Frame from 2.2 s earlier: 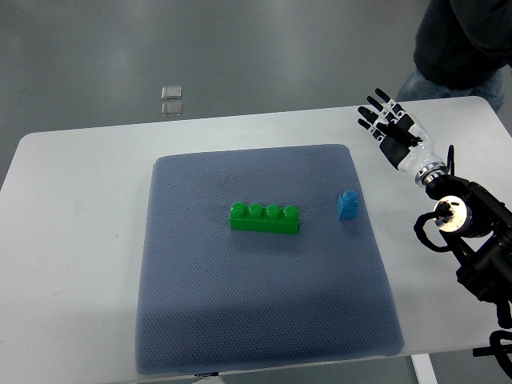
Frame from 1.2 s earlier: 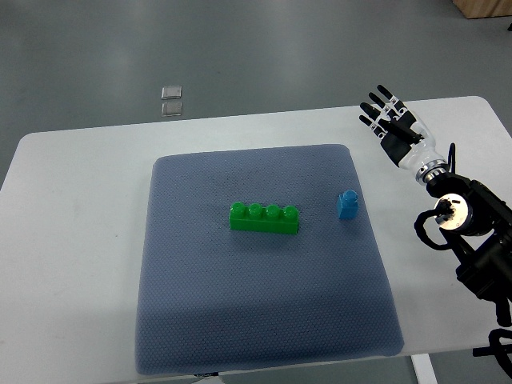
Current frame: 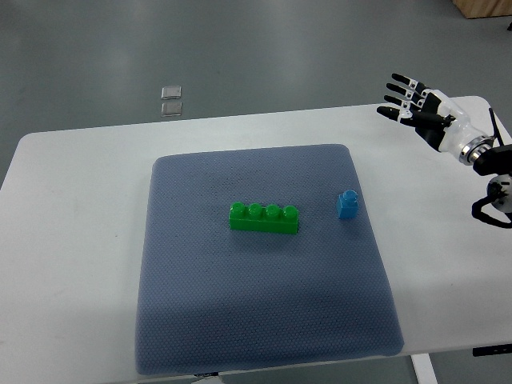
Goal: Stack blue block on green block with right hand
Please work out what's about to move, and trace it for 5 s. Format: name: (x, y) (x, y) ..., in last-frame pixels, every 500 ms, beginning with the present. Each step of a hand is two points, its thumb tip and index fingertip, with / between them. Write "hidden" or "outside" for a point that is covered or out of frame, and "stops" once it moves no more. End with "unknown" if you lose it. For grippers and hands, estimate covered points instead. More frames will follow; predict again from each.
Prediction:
five-fingered robot hand: (401, 121)/(378, 110) (394, 141)/(402, 107) (396, 151)/(385, 117) (398, 161)/(368, 126) (392, 173)/(348, 138) (377, 192)/(335, 159) (372, 203)/(336, 176) (368, 212)/(339, 192) (366, 214)/(339, 194) (364, 213)/(340, 194) (360, 212)/(339, 196)

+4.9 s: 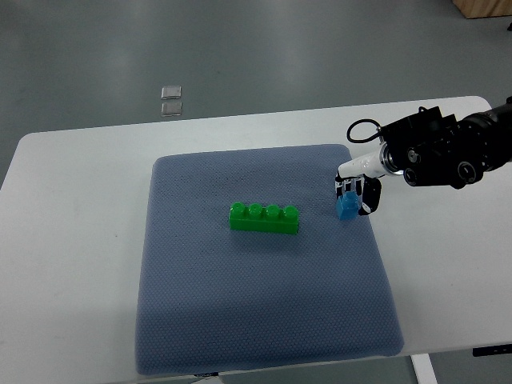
blue block: (347, 206) (346, 206) (346, 207) (344, 205) (339, 195) (323, 176) (301, 161) (283, 173) (260, 198) (266, 198) (270, 202)
five-fingered robot hand: (360, 213)/(338, 196) (359, 211)/(339, 196) (359, 211)/(339, 197) (356, 207)/(337, 194) (350, 197)/(331, 184) (335, 177)/(316, 165) (312, 163)/(293, 152) (295, 175)/(274, 167) (272, 197)/(249, 193) (278, 197)/(256, 194) (281, 199)/(259, 198)

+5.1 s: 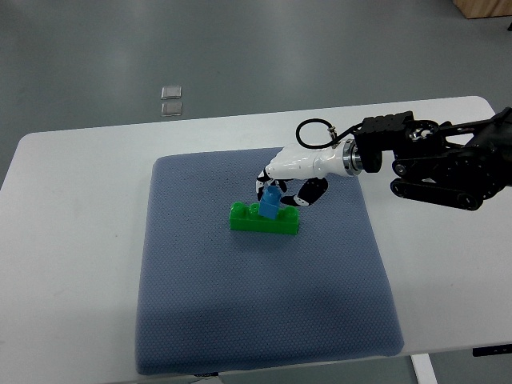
five-fingered robot hand: (282, 200)/(259, 198) (282, 202)/(259, 201) (282, 204)/(260, 203) (282, 206)/(260, 205) (285, 203)/(263, 202) (284, 201)/(263, 201) (282, 200)/(260, 200) (282, 197)/(260, 197) (282, 197)/(261, 199) (284, 202)/(263, 205) (288, 204)/(265, 207)

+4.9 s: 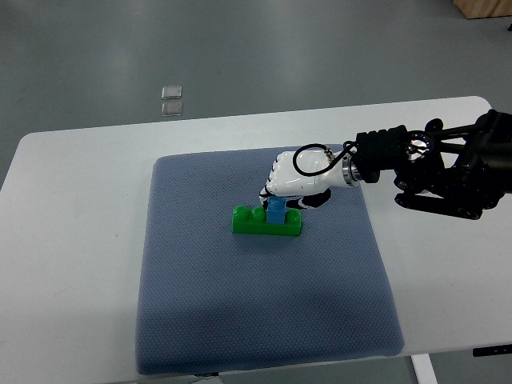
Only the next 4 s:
blue block: (276, 209) (279, 208) stops
five-fingered robot hand: (287, 204)/(265, 207) (290, 203)/(268, 206) (294, 202)/(271, 205) (297, 201)/(274, 203) (296, 191)/(269, 188) (302, 155)/(282, 140) (325, 111)/(327, 84) (359, 99)/(379, 81) (383, 93)/(401, 86)

